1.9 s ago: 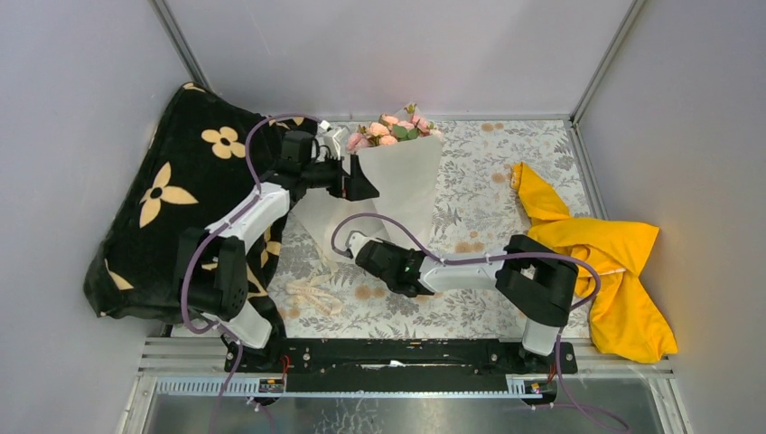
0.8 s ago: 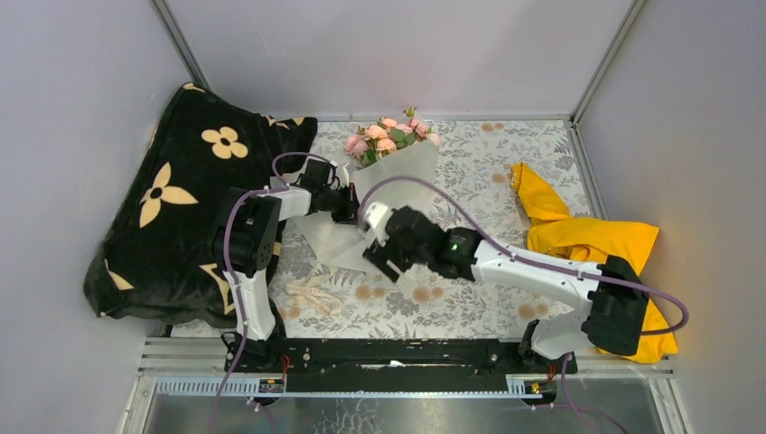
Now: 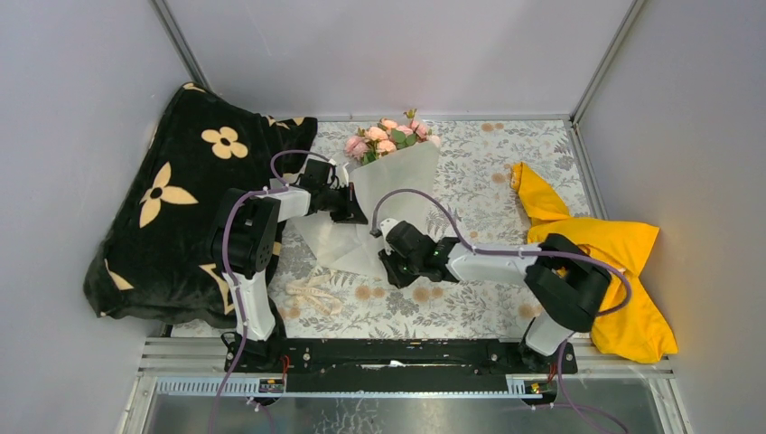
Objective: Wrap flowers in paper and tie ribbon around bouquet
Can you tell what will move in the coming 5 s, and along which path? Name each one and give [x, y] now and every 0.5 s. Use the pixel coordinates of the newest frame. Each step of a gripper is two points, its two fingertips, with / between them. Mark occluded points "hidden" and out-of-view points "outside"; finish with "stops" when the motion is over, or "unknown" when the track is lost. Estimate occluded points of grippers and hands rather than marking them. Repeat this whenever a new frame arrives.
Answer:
white wrapping paper: [366, 207] [365, 208] [365, 209] [365, 209] [368, 209] [382, 210] [397, 211] [401, 211] [408, 213] stops
robot's left gripper: [367, 220]/[367, 220] [366, 219]/[366, 219] [322, 196]/[343, 195] [288, 232]/[314, 220] [314, 217]/[314, 217] [371, 200]/[371, 200] [395, 211]/[395, 211] [402, 214]/[402, 214] [415, 223]/[415, 223] stops
robot's right gripper: [391, 279]/[393, 277] [379, 236]/[382, 235] [379, 239]/[380, 239] [380, 240]/[381, 239] [380, 241]/[381, 241] [379, 242]/[380, 242] [391, 242]/[392, 242] [416, 239]/[418, 239] [423, 239]/[425, 240] [430, 187]/[446, 195] [405, 192]/[420, 201]

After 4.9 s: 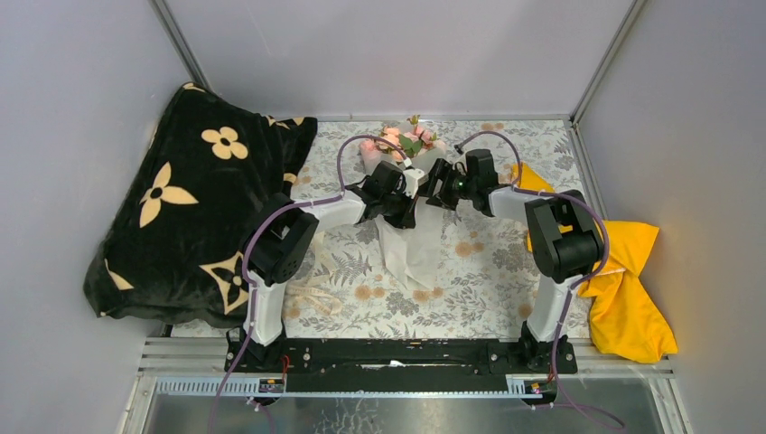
pink flowers: [403, 156] [403, 156] [413, 155] [421, 153] [423, 154] [423, 156] stops
white wrapping paper: [410, 213] [410, 213] [412, 213] [418, 213] [424, 213] [429, 213] [433, 217] [434, 218] [433, 217] stops
robot's left gripper: [414, 225]/[414, 225] [414, 225]/[414, 225] [412, 224]/[417, 228] [397, 202]/[410, 216] [384, 234]/[391, 239] [412, 238]/[419, 251] [421, 249]/[425, 265] [422, 249]/[425, 265] [422, 248]/[425, 265] [422, 247]/[425, 265] [425, 238]/[429, 260]
robot's right gripper: [411, 192]/[426, 201] [404, 200]/[405, 200] [412, 197]/[412, 197] [421, 196]/[421, 196] [421, 198]/[421, 198] [425, 198]/[429, 201] [431, 199]/[451, 208] [431, 211]/[453, 215] [437, 219]/[460, 217] [442, 221]/[461, 219] [449, 216]/[449, 216]

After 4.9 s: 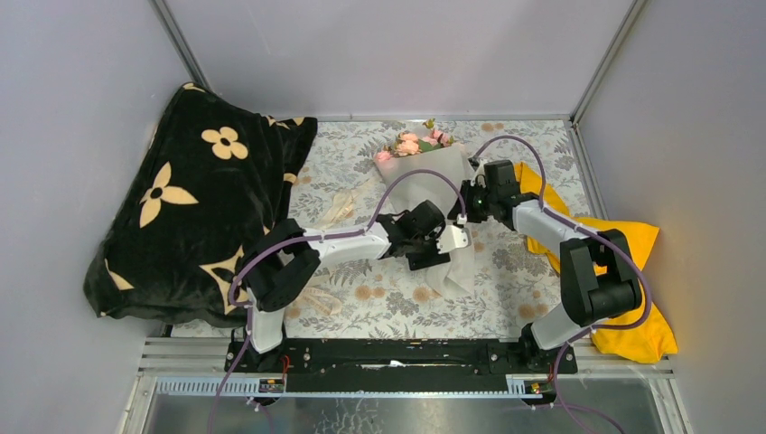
pink flowers: [420, 161] [418, 159] [418, 159] [417, 159] [416, 158] [425, 157] [433, 158] [441, 160] stops
robot's left gripper: [422, 242]/[426, 263] [458, 264]/[456, 287] [456, 277]/[455, 286] [470, 282]/[469, 292] [458, 271]/[458, 275] [440, 277]/[439, 283] [430, 281]/[428, 291] [436, 266]/[436, 276] [425, 253]/[425, 255] [436, 277]/[435, 291] [439, 279]/[438, 293]
robot's right gripper: [449, 216]/[450, 216] [444, 215]/[444, 215] [441, 216]/[441, 216] [440, 215]/[440, 215] [440, 215]/[440, 215] [447, 211]/[447, 211] [451, 222]/[451, 222] [453, 225]/[453, 225] [452, 224]/[452, 224] [448, 218]/[459, 222] [466, 216]/[478, 218]

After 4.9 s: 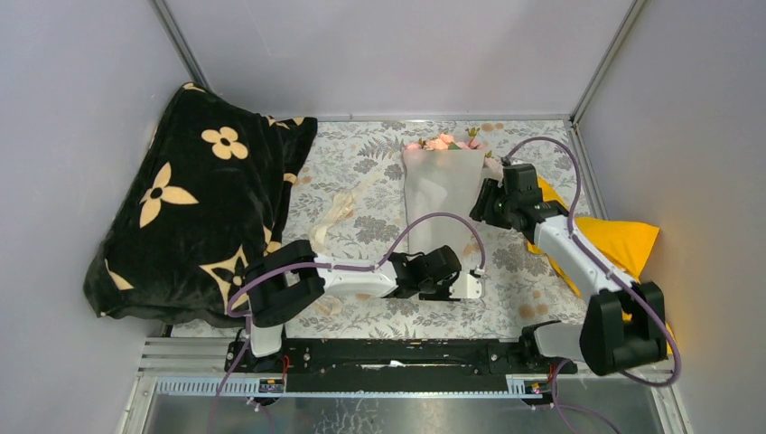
robot's left gripper: [438, 279]/[438, 293] [436, 282]/[436, 296] [418, 303]/[416, 314] [427, 276]/[427, 276] [419, 293]/[419, 297] [441, 275]/[441, 277] [448, 299]/[447, 303] [417, 245]/[419, 248] [388, 229]/[390, 231] [417, 207]/[420, 211] [426, 234]/[430, 241]
robot's right gripper: [470, 214]/[484, 217] [443, 241]/[443, 241] [453, 241]/[453, 241] [452, 242]/[452, 242] [451, 243]/[451, 243] [451, 243]/[451, 243] [451, 244]/[451, 244] [451, 244]/[451, 244] [451, 243]/[451, 243] [451, 243]/[451, 243] [455, 224]/[462, 225]

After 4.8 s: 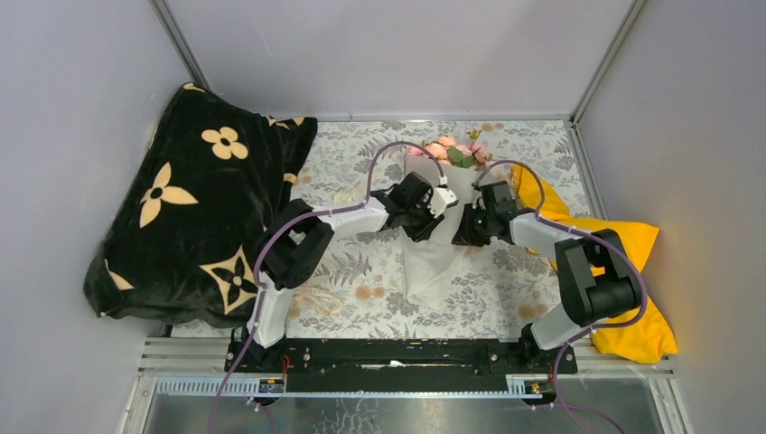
robot's left gripper: [423, 230]/[427, 237] [426, 239]/[432, 246] [429, 241]/[434, 248] [412, 194]/[419, 199] [392, 190]/[400, 192] [428, 213]/[430, 215] [405, 230]/[405, 230] [444, 243]/[449, 249] [456, 264]/[459, 274] [456, 263]/[459, 273] [414, 209]/[427, 234]
robot's right gripper: [453, 241]/[456, 241] [457, 210]/[485, 215] [461, 206]/[461, 206] [463, 211]/[463, 211] [464, 210]/[464, 210] [464, 210]/[464, 210] [463, 211]/[463, 211] [462, 213]/[466, 214] [467, 218]/[493, 225] [465, 226]/[473, 229] [465, 231]/[465, 231]

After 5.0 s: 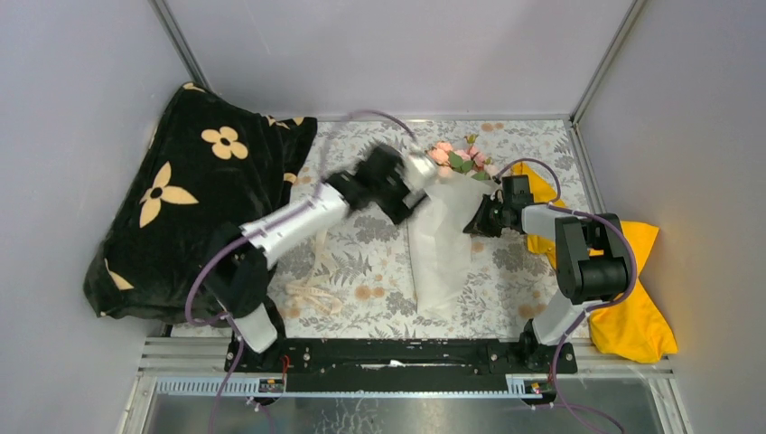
pink flowers: [452, 173] [452, 174] [451, 175] [448, 171] [449, 157] [451, 152] [452, 150] [453, 148] [454, 147] [455, 144] [455, 139]
white wrapping paper: [445, 237] [445, 239] [445, 239] [443, 235] [443, 217] [442, 206] [443, 203] [443, 202] [444, 201] [444, 198] [444, 188]
cream ribbon: [326, 249] [326, 249] [325, 251] [325, 265] [352, 297] [405, 309] [389, 263] [316, 201] [312, 223] [371, 263] [397, 276]
robot's left gripper: [398, 195]/[414, 219] [353, 176]/[372, 191] [359, 179]/[369, 187] [373, 234]/[373, 234] [418, 322]/[418, 322] [496, 308]/[496, 308] [473, 130]/[473, 130] outside [87, 3]/[87, 3] [366, 177]/[366, 177] [379, 132]/[379, 132]
robot's right gripper: [465, 231]/[465, 231] [466, 233]/[466, 233] [468, 235]/[468, 235] [466, 226]/[466, 226] [465, 202]/[465, 202] [463, 196]/[463, 196] [464, 191]/[464, 191] [464, 189]/[464, 189] [466, 187]/[466, 187] [465, 183]/[465, 183] [464, 177]/[464, 177]

